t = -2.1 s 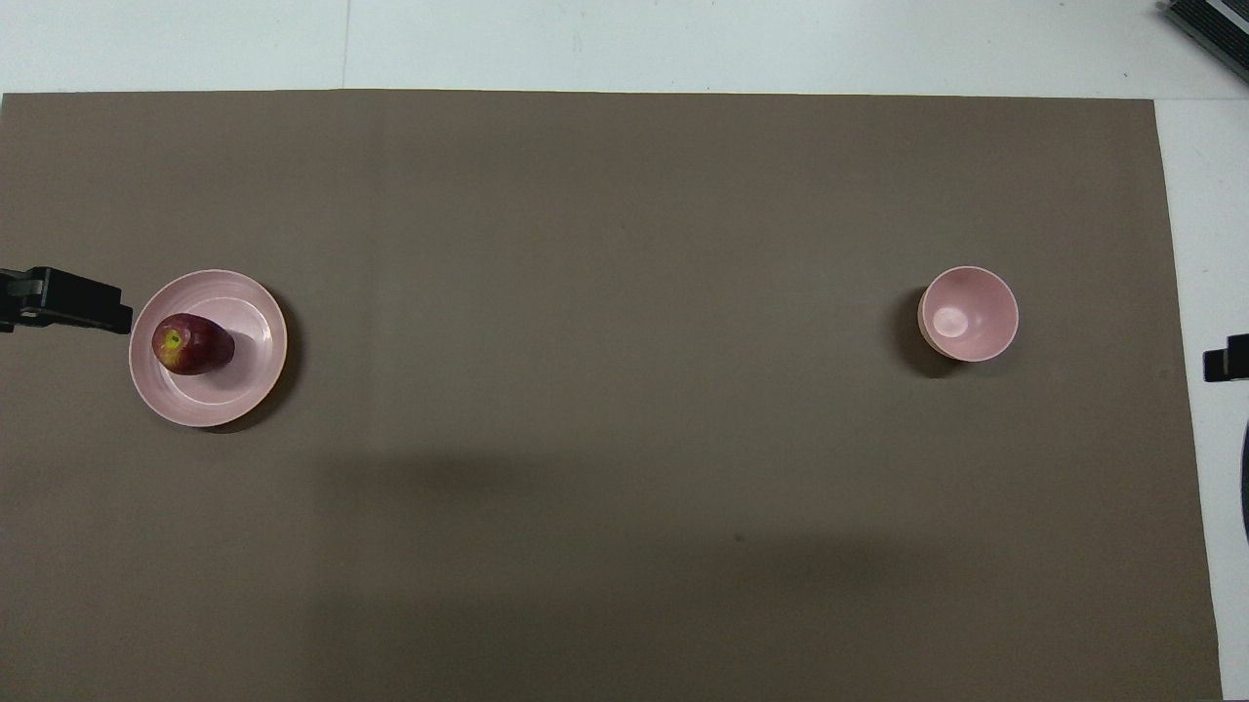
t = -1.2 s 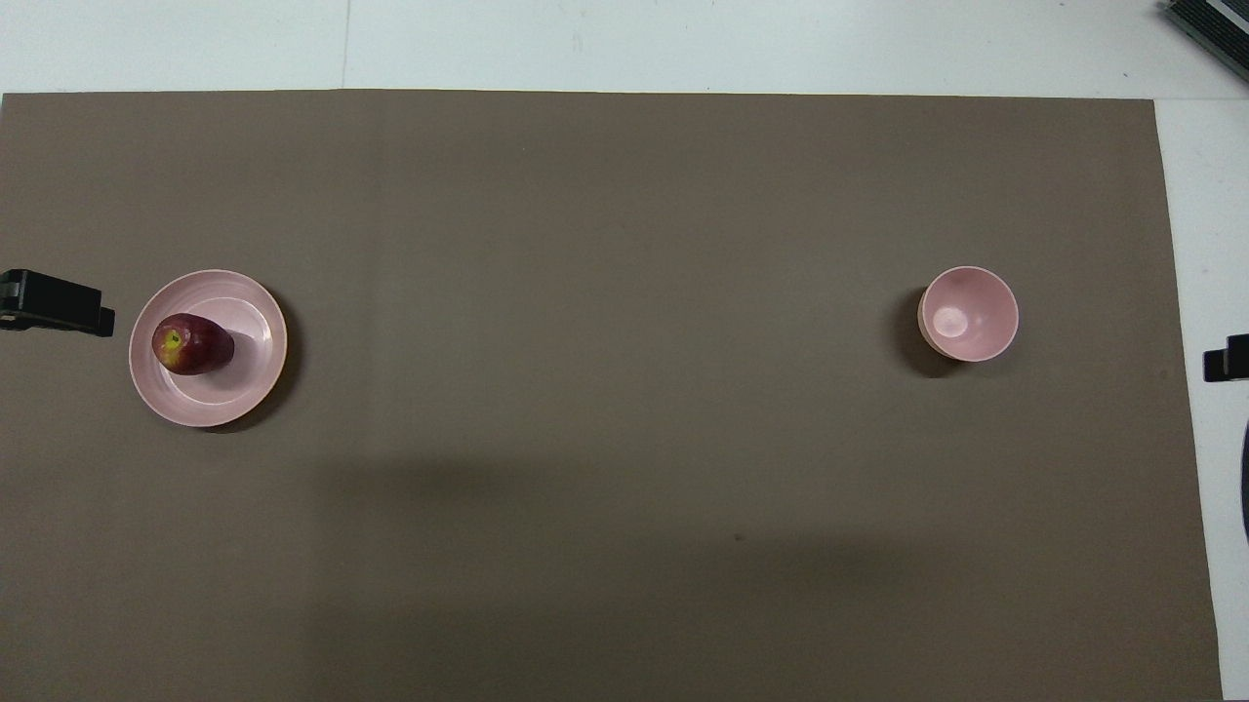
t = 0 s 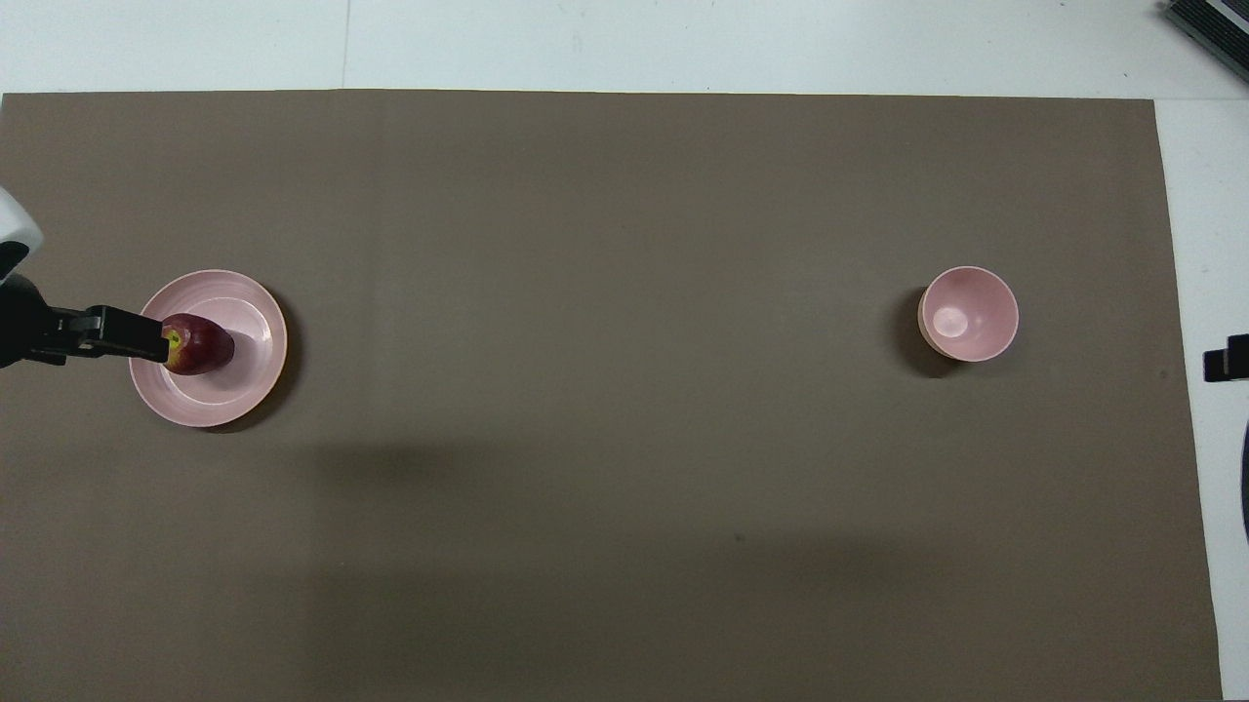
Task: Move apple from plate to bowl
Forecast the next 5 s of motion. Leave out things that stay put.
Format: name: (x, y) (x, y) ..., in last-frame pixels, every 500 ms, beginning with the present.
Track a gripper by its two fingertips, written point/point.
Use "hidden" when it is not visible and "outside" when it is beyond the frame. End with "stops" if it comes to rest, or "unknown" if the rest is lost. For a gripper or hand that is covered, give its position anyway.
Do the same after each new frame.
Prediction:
red apple: (193, 345) (193, 345) (193, 345) (193, 345) (193, 345) (188, 340) (183, 323) (189, 348) (248, 392) (352, 427) (469, 436)
robot's left gripper: (157, 349)/(59, 353) (156, 353)/(68, 353) (195, 344)/(118, 340) (224, 338)/(152, 333) (227, 347)/(169, 343) (221, 342)/(164, 338) (217, 324)/(155, 325) (238, 341)/(167, 351) (286, 369)/(219, 403) (400, 408)/(330, 454) (521, 401)/(465, 469)
robot's right gripper: outside/(1215, 369) outside/(1215, 369) outside/(1215, 369) outside/(1215, 369) outside/(1215, 369) outside/(1231, 369) outside/(1213, 388) (1226, 408)/(1119, 402) (1116, 412)/(1026, 385) (912, 420)/(840, 374) (835, 392)/(777, 364)

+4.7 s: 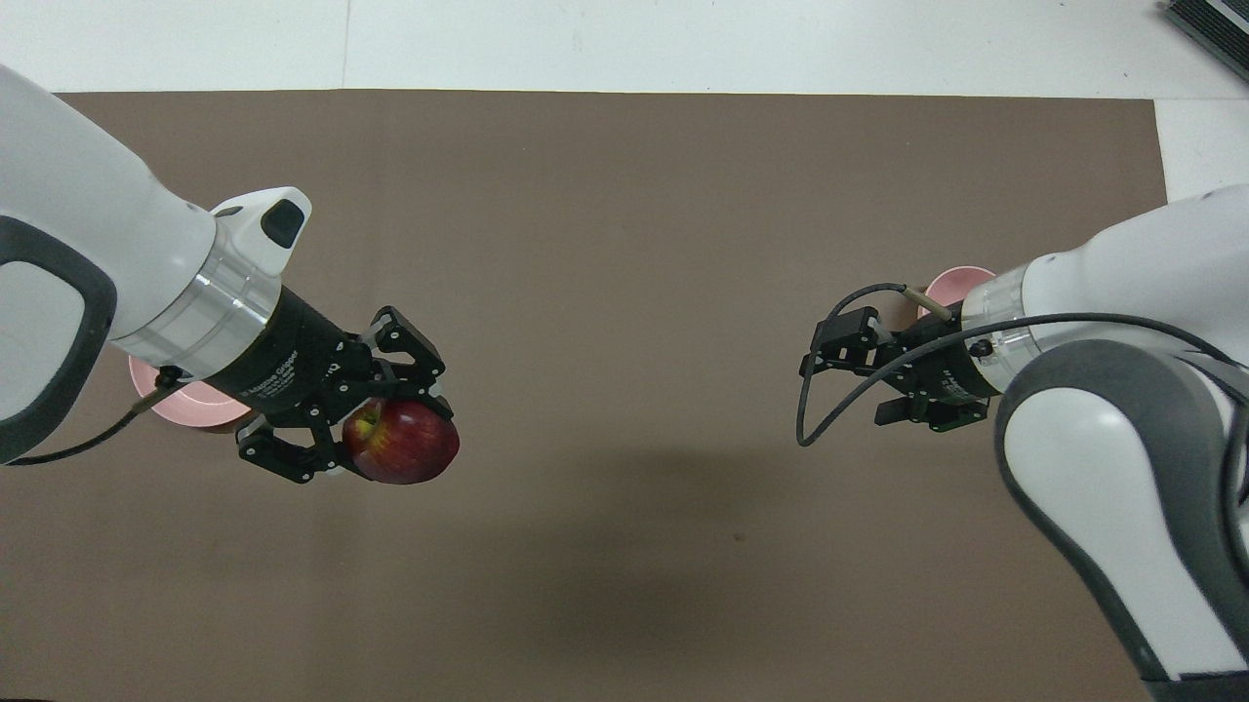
red apple: (400, 439) (515, 434) (603, 444) (694, 455) (741, 457) (771, 461) (788, 469) (803, 470) (827, 469) (902, 442) (974, 389)
robot's left gripper: (445, 413)/(378, 467) (553, 398)/(504, 470) (632, 414)/(589, 486) (731, 425)/(691, 502) (767, 416)/(734, 496) (800, 424)/(768, 505) (815, 434)/(784, 515) (815, 422)/(775, 524) (732, 390)/(693, 481) (607, 351)/(562, 426) (477, 317)/(416, 365)
robot's right gripper: (873, 411)/(806, 367) (808, 390)/(760, 367) (776, 405)/(752, 387) (762, 433)/(743, 424) (770, 459)/(757, 452) (778, 461)/(767, 454) (771, 466)/(761, 456) (771, 470)/(759, 457) (817, 465)/(791, 457) (904, 450)/(859, 451) (1012, 375)/(954, 386)

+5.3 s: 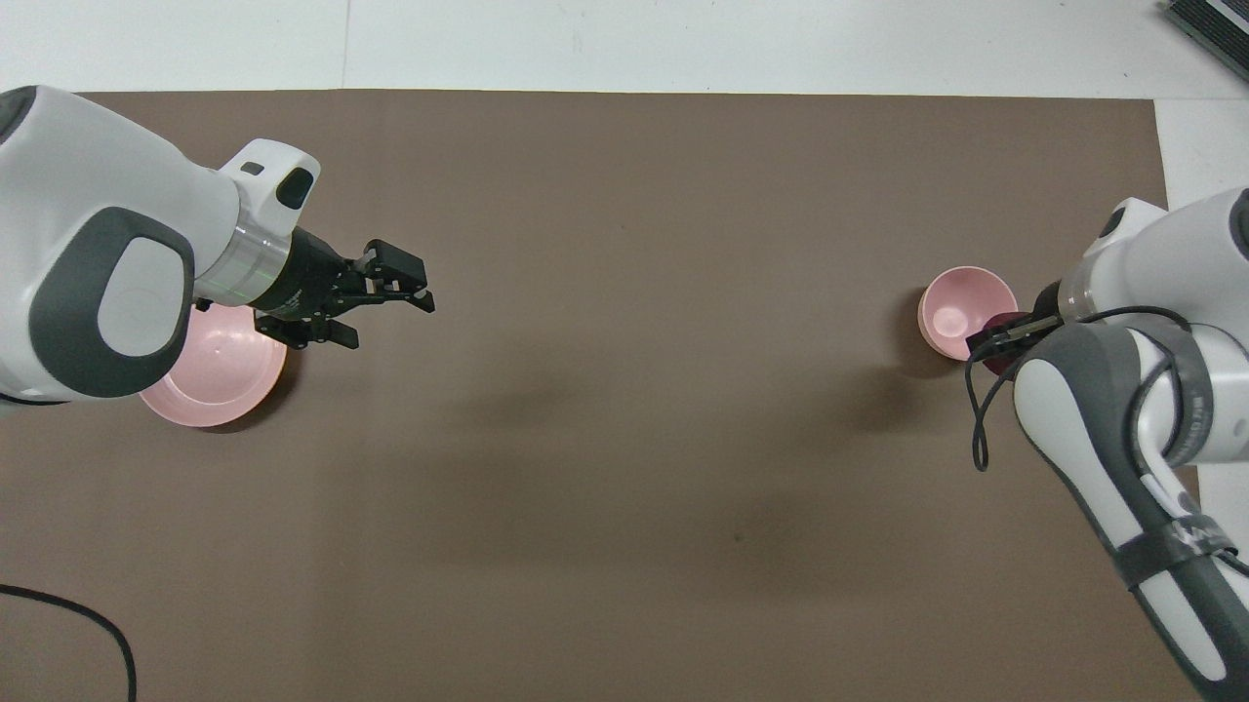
red apple: (1011, 343) (1003, 303) hidden hidden hidden hidden (962, 316) stops
robot's left gripper: (422, 302)/(351, 335) (328, 291)/(248, 312) (200, 322)/(106, 320) (160, 328)/(54, 320) (155, 329)/(48, 322) (143, 328)/(36, 323) (103, 326)/outside (117, 327)/(13, 325) (100, 365)/outside (73, 379)/outside (62, 379)/outside
robot's right gripper: (1042, 330)/(981, 346) (1044, 287)/(983, 306) (1024, 303)/(966, 321) (1002, 312)/(946, 326) (1000, 317)/(945, 330) (1005, 317)/(947, 330) (1013, 311)/(943, 327) (1045, 284)/(966, 298) (1129, 314)/(1034, 327) (1215, 339)/(1105, 354) (1221, 344)/(1112, 361)

